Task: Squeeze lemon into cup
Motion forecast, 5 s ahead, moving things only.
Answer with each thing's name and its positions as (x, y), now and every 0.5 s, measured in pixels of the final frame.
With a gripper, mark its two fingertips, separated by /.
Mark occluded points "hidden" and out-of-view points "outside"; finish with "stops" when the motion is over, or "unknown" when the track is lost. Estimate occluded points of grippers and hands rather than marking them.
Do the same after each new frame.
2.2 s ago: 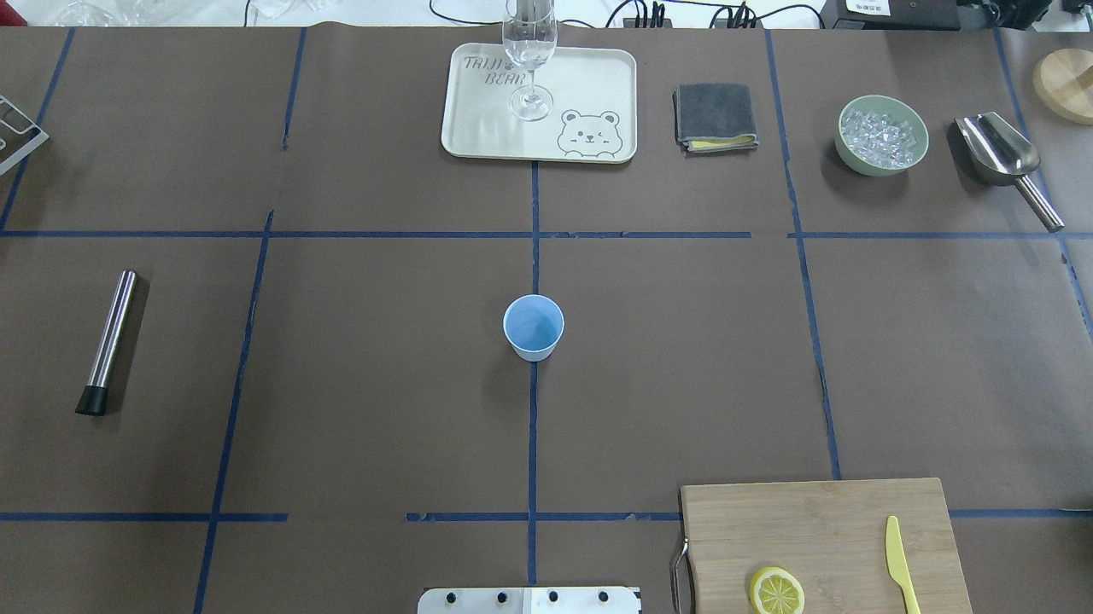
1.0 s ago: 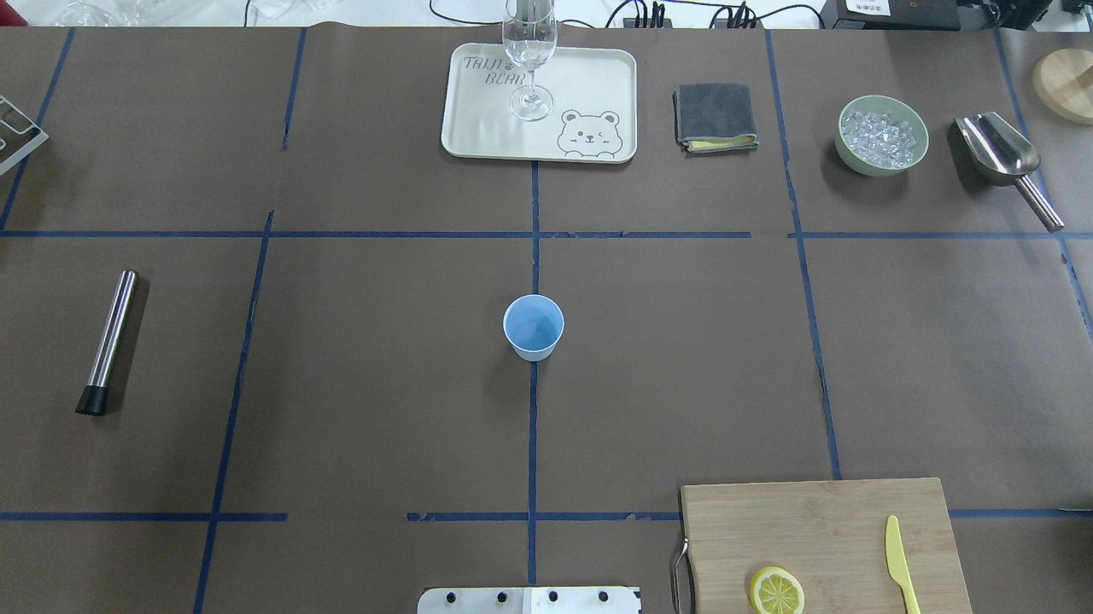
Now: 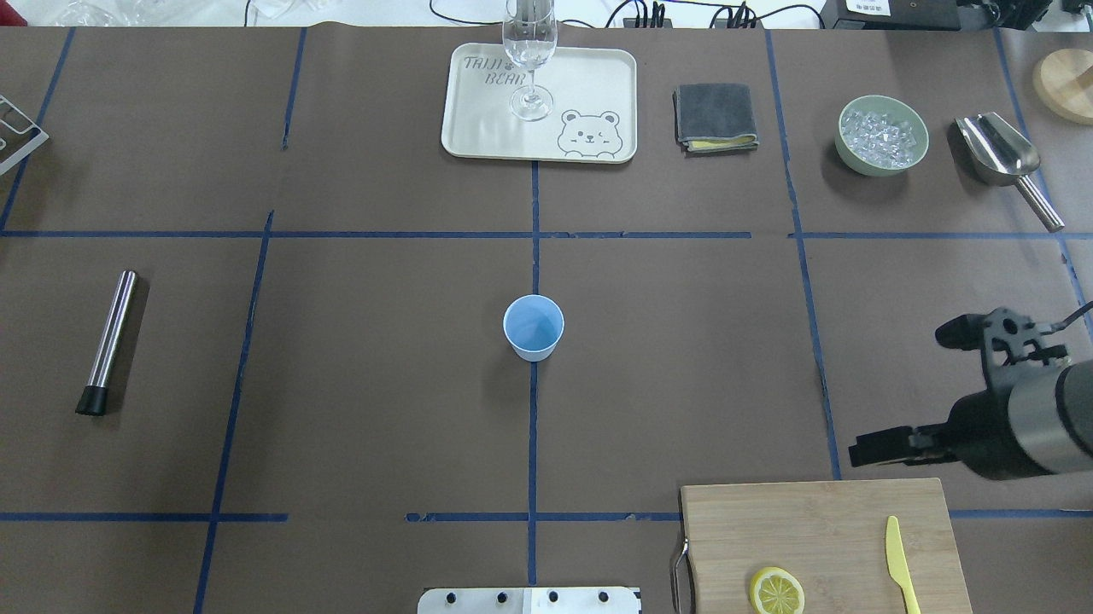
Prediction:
lemon slice: (777, 592) (777, 592) (777, 592) (777, 592) (777, 592) (777, 592) (777, 592) (776, 590) (777, 588) (784, 581) (790, 562)
robot's right gripper: (818, 493)/(889, 491) (754, 578)/(821, 574) (727, 590)/(798, 592) (737, 587)/(810, 592) (744, 586)/(814, 592) (745, 588)/(810, 593) (748, 588)/(807, 593) (751, 588)/(799, 592) (756, 587)/(794, 590) (770, 580)/(808, 584) (768, 548)/(808, 555)

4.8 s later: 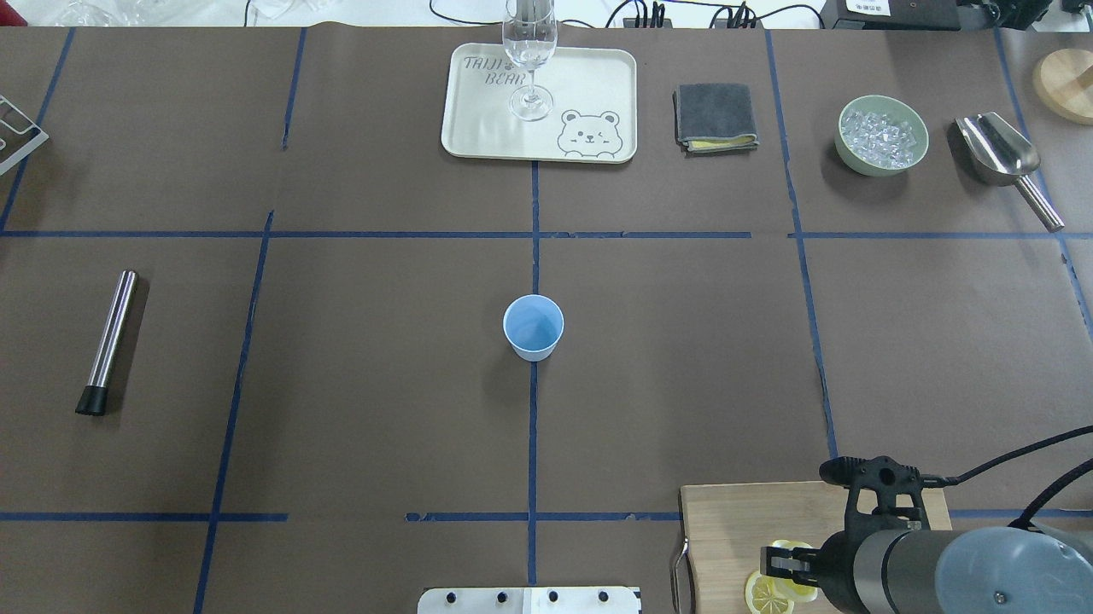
lemon slice: (792, 570) (771, 536) (688, 460) (630, 406) (573, 352) (533, 314) (535, 317) (536, 323) (533, 333) stops
robot's left gripper: outside outside outside outside outside outside outside outside outside outside (41, 279)/(99, 284)
robot's right gripper: (770, 563)/(809, 568) (747, 516)/(786, 526) (673, 444)/(712, 457) (602, 362)/(639, 378) (537, 306)/(573, 323) (521, 298)/(555, 315) (524, 302)/(559, 320) (519, 300)/(568, 324) (517, 295)/(573, 324) (633, 271)/(699, 300) (778, 278)/(849, 294)

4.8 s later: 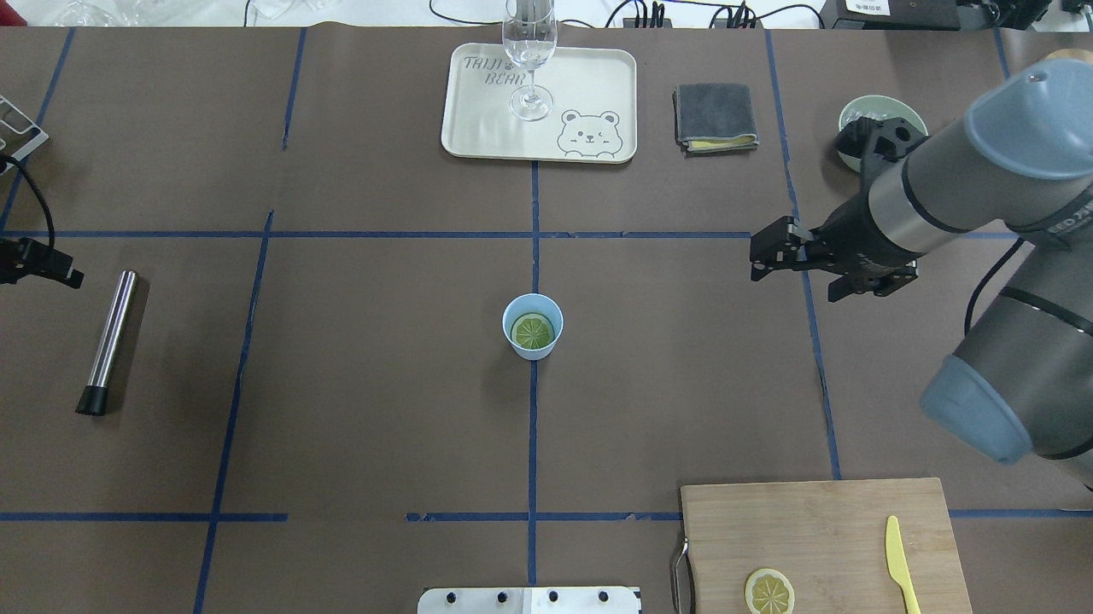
steel muddler with black tip: (108, 343) (108, 343) (108, 343) (105, 343) (122, 326) (168, 287) (305, 248) (430, 227) (499, 239) (527, 251) (540, 262)
robot's left gripper: (18, 275)/(76, 281) (81, 292)/(137, 299) (97, 300)/(145, 307) (112, 304)/(137, 308) (129, 291)/(146, 294) (191, 233)/(210, 238) (329, 186)/(347, 195) (454, 175)/(473, 189) (518, 198)/(540, 210) (541, 212)/(563, 222) (548, 237)/(569, 247)
robot's right gripper: (750, 275)/(820, 294) (795, 282)/(866, 295) (798, 283)/(869, 297) (798, 284)/(869, 297) (795, 282)/(866, 296) (813, 282)/(885, 296) (839, 286)/(913, 302) (850, 280)/(924, 297) (860, 282)/(934, 299) stops

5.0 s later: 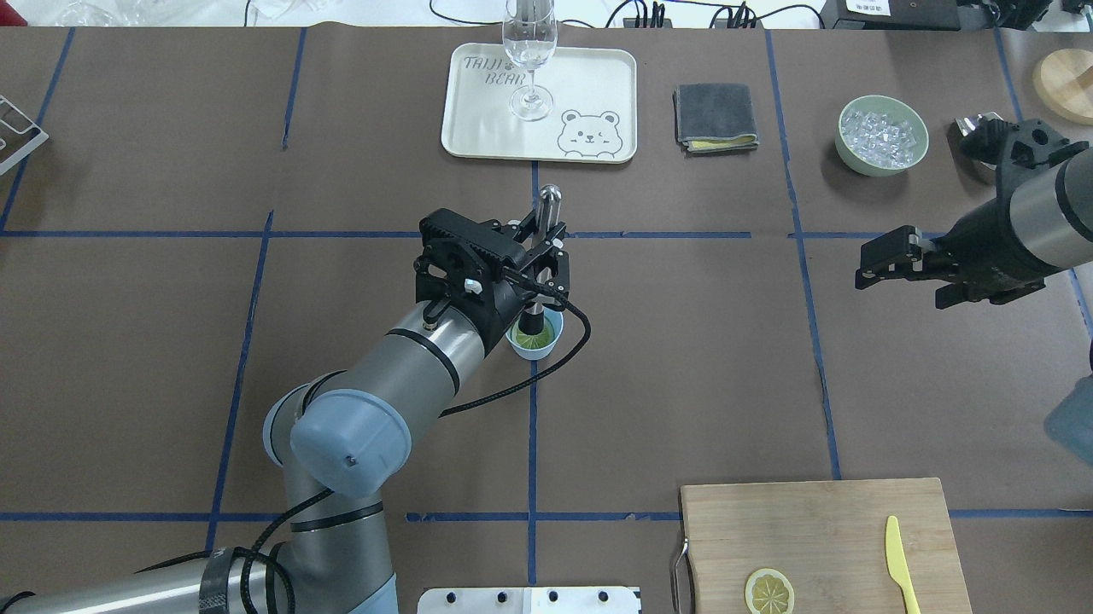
steel muddler with black tip: (540, 261) (543, 273) (545, 283) (516, 261) (487, 238) (397, 251) (262, 290) (181, 320) (147, 338) (136, 344) (136, 345)
robot's left gripper: (547, 236)/(568, 246) (551, 247)/(571, 257) (553, 249)/(573, 259) (569, 205)/(591, 217) (535, 164)/(554, 179) (403, 216)/(422, 226) (253, 251)/(273, 254) (177, 285)/(197, 285) (150, 302)/(170, 302) (138, 307)/(158, 308) (139, 308)/(159, 309)

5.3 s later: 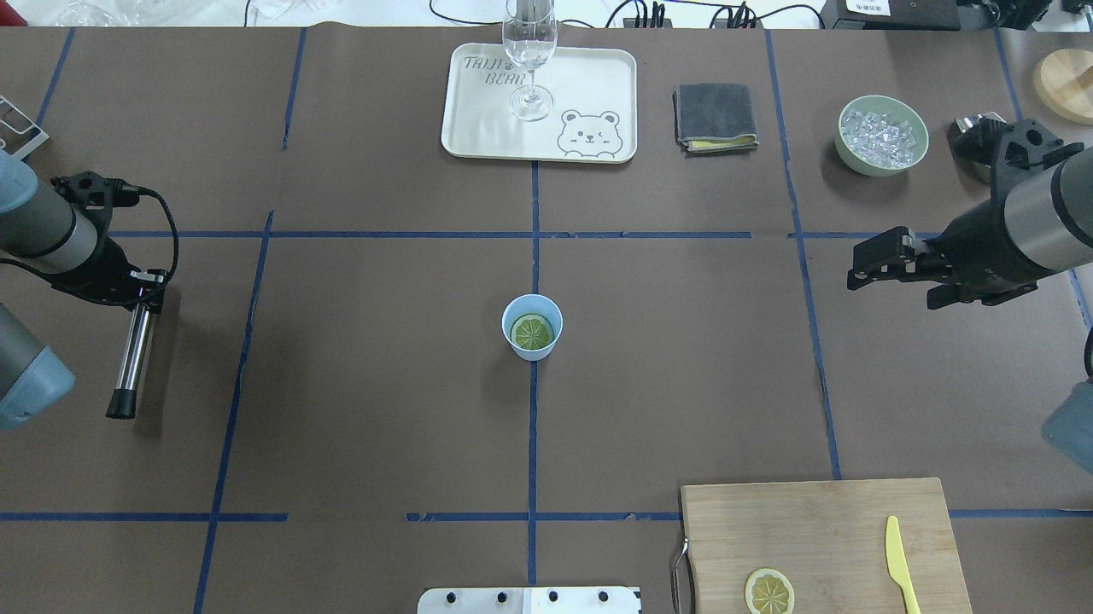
robot's left gripper: (140, 308)/(160, 309) (148, 311)/(168, 312) (156, 314)/(176, 316) (143, 307)/(191, 311) (127, 273)/(192, 281) (2, 199)/(67, 219) outside outside outside outside outside
robot's right gripper: (852, 283)/(926, 301) (851, 284)/(926, 302) (851, 285)/(925, 302) (849, 287)/(923, 304) (858, 286)/(932, 303) (945, 281)/(1021, 292) (1080, 293)/outside outside outside outside outside

